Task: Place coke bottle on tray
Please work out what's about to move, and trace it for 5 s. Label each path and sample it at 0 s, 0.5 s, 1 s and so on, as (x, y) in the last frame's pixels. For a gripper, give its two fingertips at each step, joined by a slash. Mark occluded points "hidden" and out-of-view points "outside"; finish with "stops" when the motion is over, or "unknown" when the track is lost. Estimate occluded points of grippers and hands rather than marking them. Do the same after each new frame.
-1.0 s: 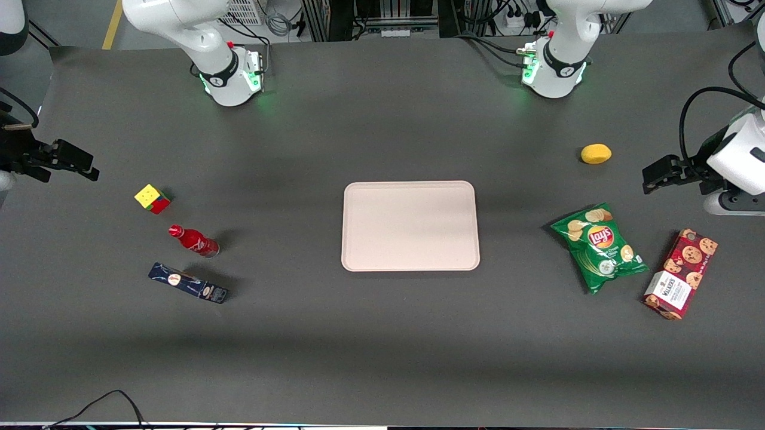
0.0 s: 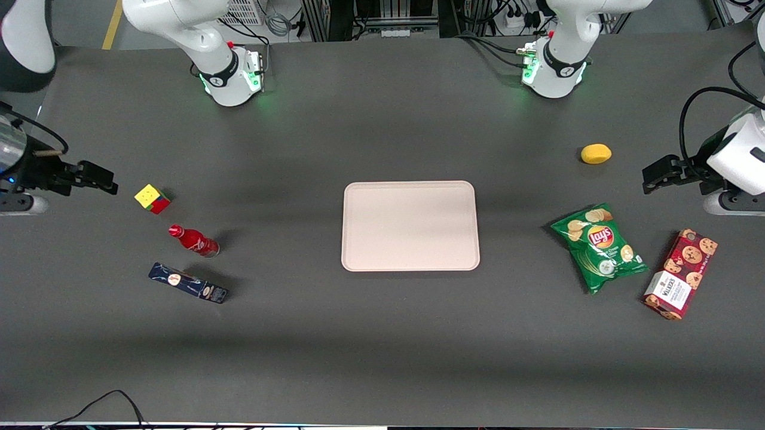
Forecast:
red coke bottle: (195, 241) (195, 241) (195, 241) (195, 241) (195, 241) (195, 241) (195, 241) (195, 240) (196, 229) (205, 209) (235, 190)
gripper: (73, 193)/(116, 192) (109, 223)/(148, 222) (146, 241)/(182, 240) (157, 241)/(191, 239) (159, 234)/(192, 233) (160, 234)/(191, 232) (167, 235)/(187, 234) (173, 236)/(185, 235) (161, 227)/(173, 226) (151, 203)/(165, 201) (203, 169)/(218, 167)

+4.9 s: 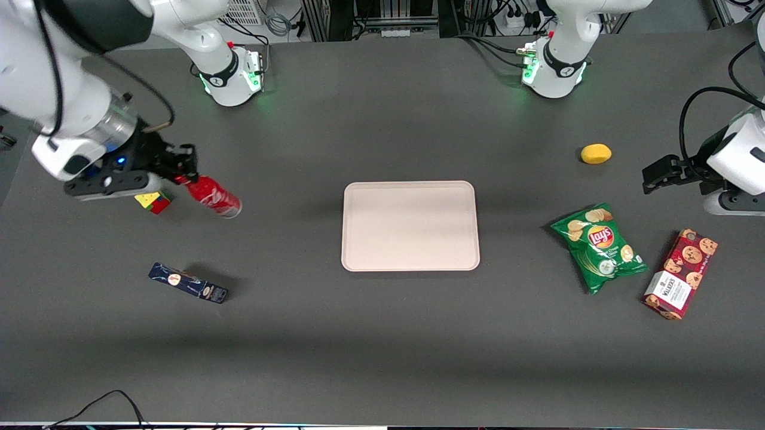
red coke bottle: (212, 195) (298, 178) (347, 198) (356, 212) (362, 221) stops
gripper: (182, 180)/(197, 178) (276, 160)/(291, 160) (333, 188)/(346, 189) (349, 209)/(361, 211) (351, 215)/(363, 216) (349, 215)/(367, 217) (340, 214)/(375, 219) (299, 215)/(338, 219) (194, 218)/(236, 217) (126, 191)/(165, 192) (102, 183)/(139, 184)

